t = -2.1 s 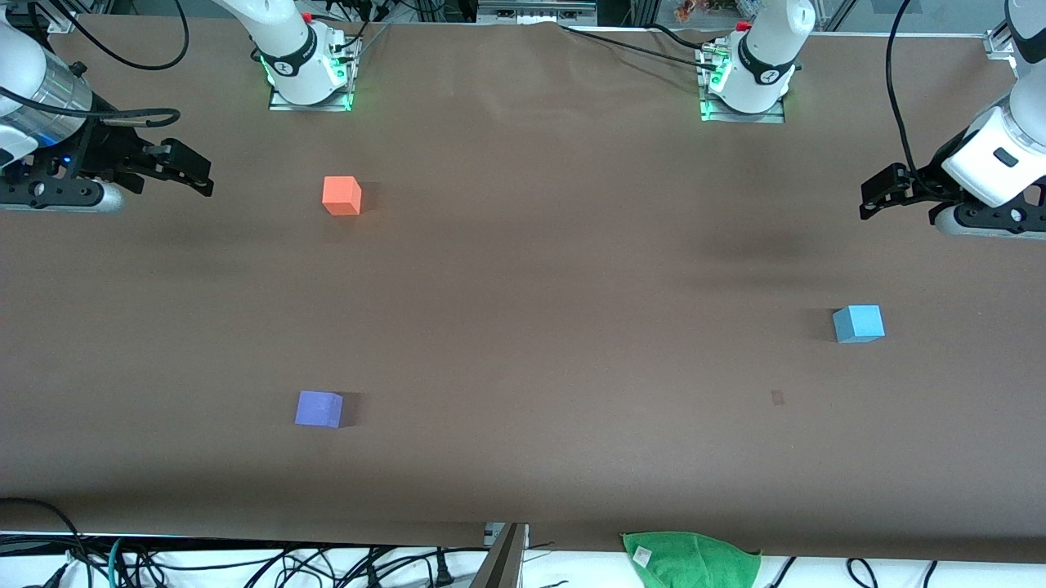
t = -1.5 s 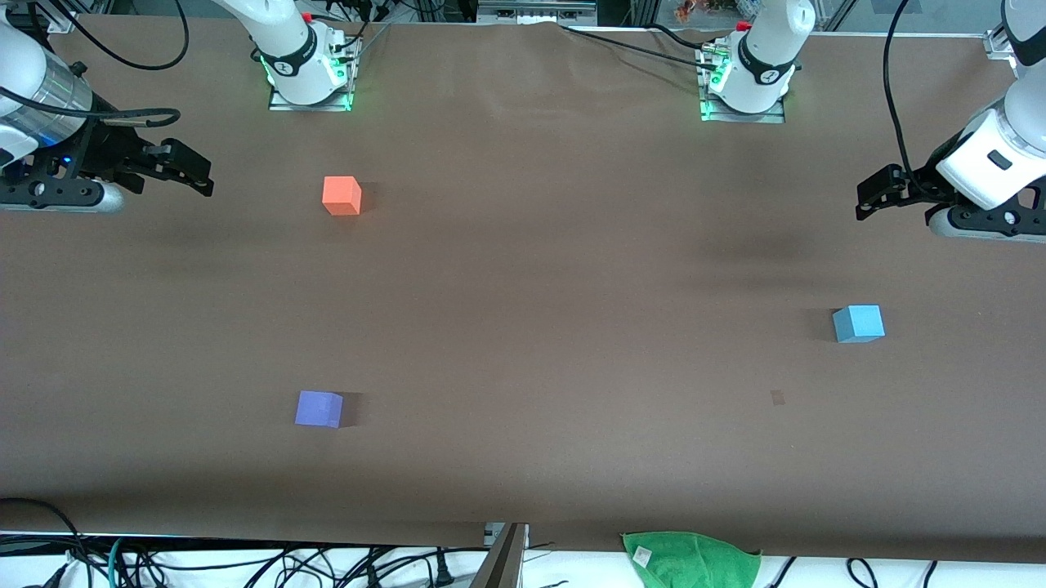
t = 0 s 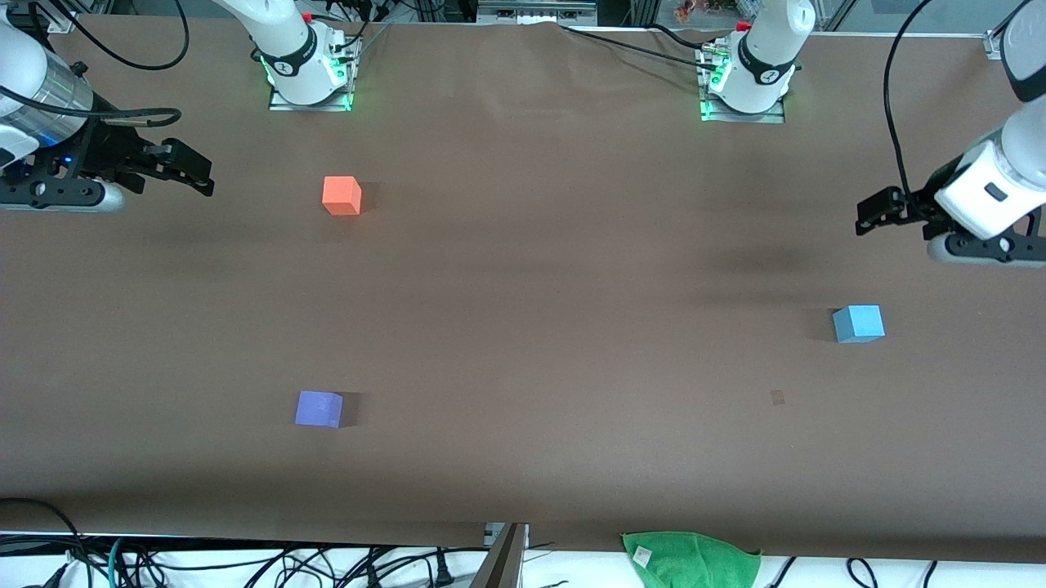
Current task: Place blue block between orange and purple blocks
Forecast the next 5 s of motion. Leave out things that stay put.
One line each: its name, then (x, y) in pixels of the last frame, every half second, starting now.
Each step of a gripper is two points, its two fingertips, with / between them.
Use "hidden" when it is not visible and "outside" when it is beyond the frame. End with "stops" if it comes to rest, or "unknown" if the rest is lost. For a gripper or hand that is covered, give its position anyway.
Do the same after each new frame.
light blue block: (858, 323) (858, 323) (858, 323) (858, 323) (858, 324) (858, 325) (841, 320) (756, 288) (682, 273) hidden hidden
robot's left gripper: (860, 229)/(922, 232) (885, 279)/(943, 278) (853, 318)/(901, 319) (842, 322)/(887, 324) (840, 320)/(884, 322) (842, 320)/(870, 322) (841, 317)/(870, 320) (744, 276)/(774, 284) (604, 266)/(633, 270) (552, 276)/(578, 278) (544, 284)/(579, 284)
robot's right gripper: (146, 188)/(209, 190) (146, 188)/(209, 190) (146, 188)/(210, 190) (146, 188)/(210, 190) (146, 188)/(210, 190) (146, 188)/(210, 190) (146, 188)/(210, 190) (146, 188)/(209, 191) (143, 193)/(207, 195) (143, 194)/(206, 197) (166, 212)/(228, 215)

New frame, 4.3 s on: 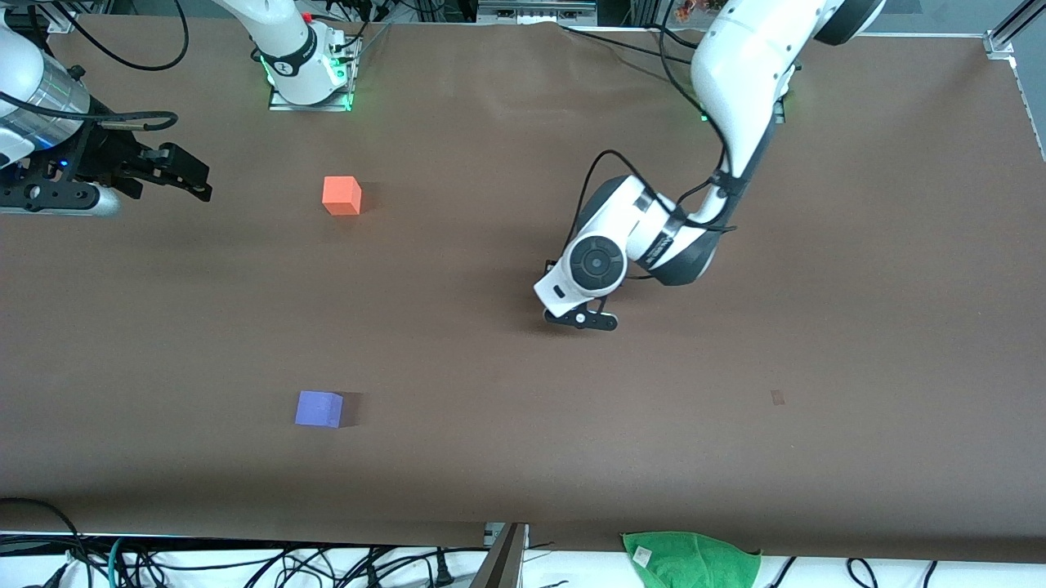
robot's left gripper: (568, 273)/(595, 276) (548, 282)/(574, 283) (546, 279)/(590, 279) (647, 254)/(704, 253) (811, 266)/(877, 262) (871, 268)/(936, 271) (856, 241)/(918, 244) (865, 230)/(929, 232) stops
robot's right gripper: (143, 193)/(207, 196) (158, 205)/(219, 208) (176, 217)/(237, 217) (199, 222)/(259, 220) (359, 259)/(411, 261) (508, 278)/(554, 284) (543, 292)/(588, 291) (532, 294)/(575, 294) (534, 292)/(577, 292) (532, 285)/(576, 286) (532, 282)/(575, 283)

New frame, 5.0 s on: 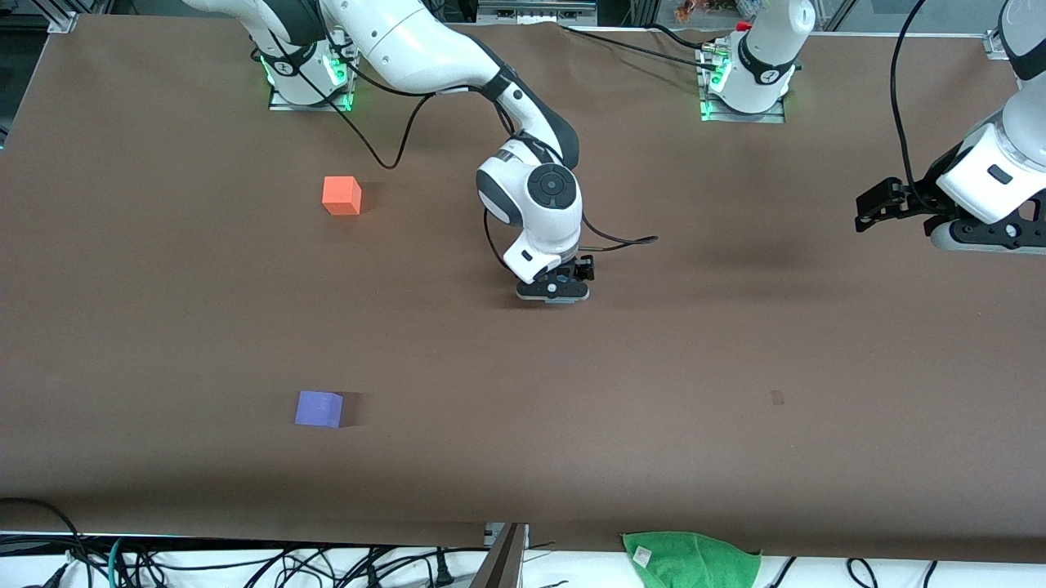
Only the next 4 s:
light blue block: (562, 287) (554, 290) (506, 304) (375, 310) (335, 289) stops
robot's right gripper: (532, 282)/(575, 283) (539, 283)/(568, 284) (487, 305)/(513, 307) (360, 304)/(386, 305) (305, 277)/(330, 279) (317, 279)/(341, 282) (316, 285)/(350, 289) (307, 279)/(352, 281) (226, 199)/(282, 195)

